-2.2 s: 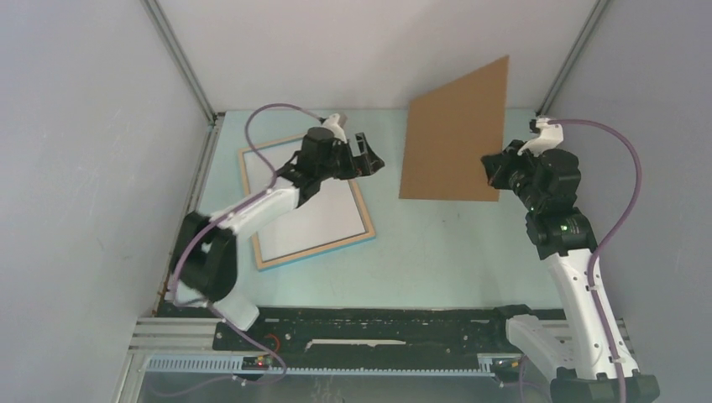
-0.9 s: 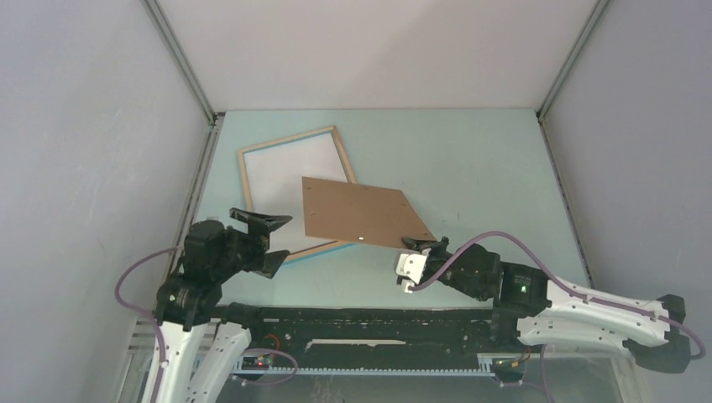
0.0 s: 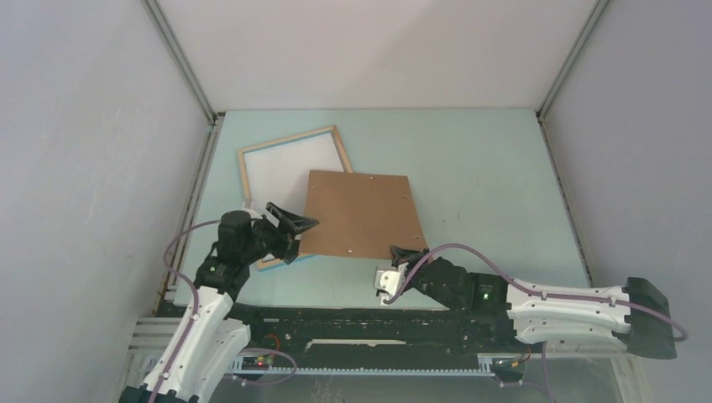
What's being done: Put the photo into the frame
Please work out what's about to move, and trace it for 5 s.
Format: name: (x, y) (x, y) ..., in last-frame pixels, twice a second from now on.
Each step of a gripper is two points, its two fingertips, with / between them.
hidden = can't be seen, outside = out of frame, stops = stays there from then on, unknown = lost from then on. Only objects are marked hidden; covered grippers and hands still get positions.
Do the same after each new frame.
brown backing board: (360, 214) (358, 214) (358, 215) (345, 207) (338, 207) (337, 207) (334, 206) (331, 201) (332, 202) (344, 204) (353, 203)
robot's left gripper: (309, 242)/(316, 221) (315, 223)/(315, 222) (314, 228)/(314, 228) (304, 221)/(304, 221) (298, 228)/(298, 228) (296, 232)/(296, 232) (294, 231)/(294, 231) (292, 227)/(292, 227) (293, 225)/(293, 225) (301, 225)/(301, 225) (307, 235)/(308, 233)
robot's right gripper: (391, 249)/(391, 249) (385, 269)/(393, 240) (372, 297)/(386, 263) (394, 227)/(416, 231) (394, 247)/(408, 259) (384, 242)/(393, 255) (385, 246)/(387, 251) (384, 237)/(386, 243) (384, 232)/(386, 240) (396, 224)/(395, 231) (404, 239)/(404, 239)

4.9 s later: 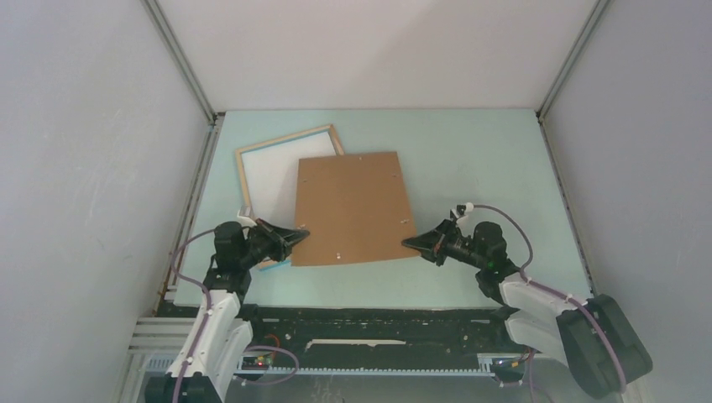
brown backing board: (352, 207) (363, 175) (343, 178) (335, 177) (327, 177) (318, 180) (317, 183) (321, 186) (323, 189) (327, 191) (352, 203)
wooden picture frame: (299, 194) (299, 194) (299, 194) (299, 194) (314, 188) (316, 187) (316, 187) (321, 187) (323, 188) (327, 191) (352, 203)
robot's left gripper: (307, 233)/(307, 233) (285, 241)/(300, 224) (239, 216)/(261, 196) (246, 208)/(263, 186) (263, 203)/(280, 182) (264, 202)/(281, 181) (264, 201)/(281, 181) (267, 203)/(285, 183) (267, 203)/(285, 183) (270, 203)/(289, 184) (300, 200)/(320, 185)
robot's right gripper: (403, 240)/(403, 240) (407, 209)/(407, 209) (393, 198)/(393, 198) (385, 194)/(385, 194) (378, 195)/(378, 195) (363, 198)/(363, 198) (364, 204)/(365, 205) (366, 202)/(385, 202) (372, 197)/(393, 197) (380, 208)/(386, 209) (393, 236)/(410, 243)

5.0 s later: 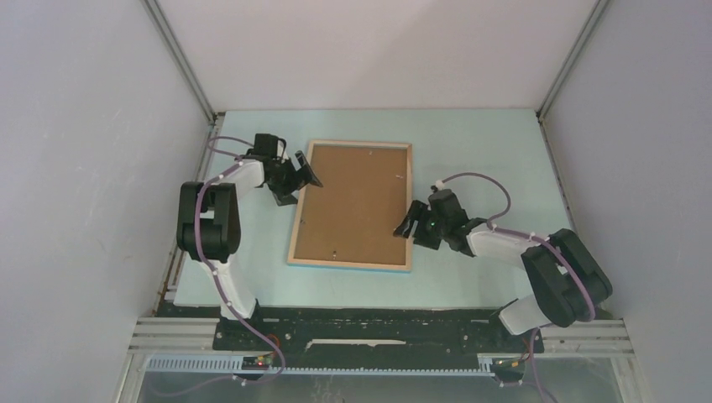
robot's left gripper: (300, 201)/(321, 185) (287, 178)/(310, 164) (298, 169)/(314, 159) (303, 178)/(314, 169) (304, 177)/(310, 172) (294, 173)/(312, 162) (275, 216)/(299, 201) (287, 235)/(307, 219) (292, 236)/(306, 223) (296, 229)/(302, 223) (275, 230)/(299, 212)
robot's right gripper: (396, 233)/(413, 240) (399, 156)/(419, 167) (404, 167)/(425, 178) (405, 171)/(424, 180) (403, 176)/(421, 184) (400, 177)/(419, 185) (402, 180)/(417, 186) (401, 185)/(413, 189) stops

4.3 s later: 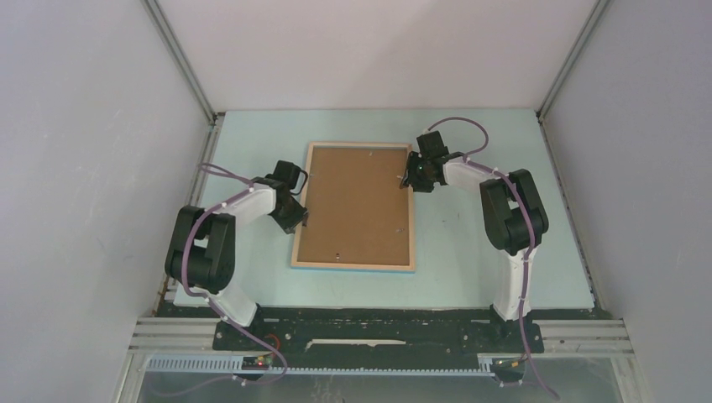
brown backing board: (356, 205) (357, 205) (358, 205) (360, 205) (366, 207) (373, 210) (375, 214) (375, 213) (376, 211) stops
wooden picture frame: (356, 205) (357, 205) (358, 205) (360, 205) (366, 207) (373, 210) (375, 214) (375, 213) (376, 211) stops
robot's left gripper: (296, 229)/(302, 223) (287, 233)/(303, 219) (280, 242)/(304, 221) (305, 274)/(320, 248) (312, 264)/(329, 239) (299, 231)/(320, 212) (293, 215)/(316, 199) (295, 226)/(319, 211) (303, 219)/(327, 206) (295, 216)/(319, 205) (297, 224)/(316, 218)
robot's right gripper: (402, 186)/(412, 189) (402, 186)/(412, 189) (401, 187)/(414, 190) (412, 194)/(417, 194) (421, 203)/(423, 203) (417, 231)/(425, 232) (385, 227)/(409, 225) (422, 150)/(446, 153) (425, 177)/(442, 178) (436, 177)/(439, 177) (436, 177)/(439, 177)

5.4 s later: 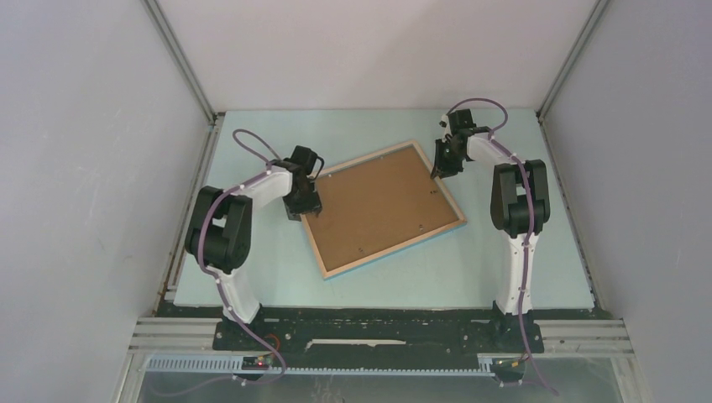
robot's left gripper: (300, 219)/(315, 214) (300, 215)/(309, 212) (295, 210)/(304, 203) (285, 210)/(307, 199) (289, 208)/(309, 201) (293, 208)/(307, 203) (296, 204)/(298, 203) (279, 205)/(297, 193) (305, 248)/(332, 235) (343, 262)/(365, 244) (328, 233)/(345, 212)
robot's right gripper: (435, 177)/(439, 177) (434, 177)/(438, 177) (432, 177)/(436, 177) (432, 177)/(435, 177) (432, 177)/(435, 177) (432, 177)/(435, 177) (431, 177)/(434, 177) (430, 177)/(433, 178) (434, 178)/(437, 179) (444, 192)/(447, 193) (447, 230)/(450, 231)

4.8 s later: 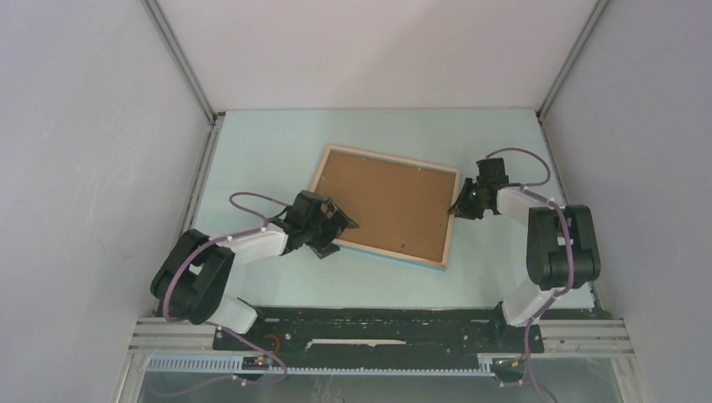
robot's left gripper: (338, 246)/(356, 225) (315, 222)/(335, 203) (314, 220)/(335, 203) (314, 218)/(335, 202) (314, 212)/(336, 196) (315, 207)/(337, 192) (312, 192)/(335, 179) (306, 188)/(331, 179) (318, 186)/(336, 181) (320, 184)/(330, 181) (319, 182)/(327, 176)
robot's right gripper: (450, 213)/(453, 214) (434, 247)/(452, 253) (418, 155)/(442, 156) (417, 165)/(435, 163) (419, 171)/(430, 171) (423, 172)/(433, 172) (430, 178)/(430, 178) (437, 178)/(437, 178) stops

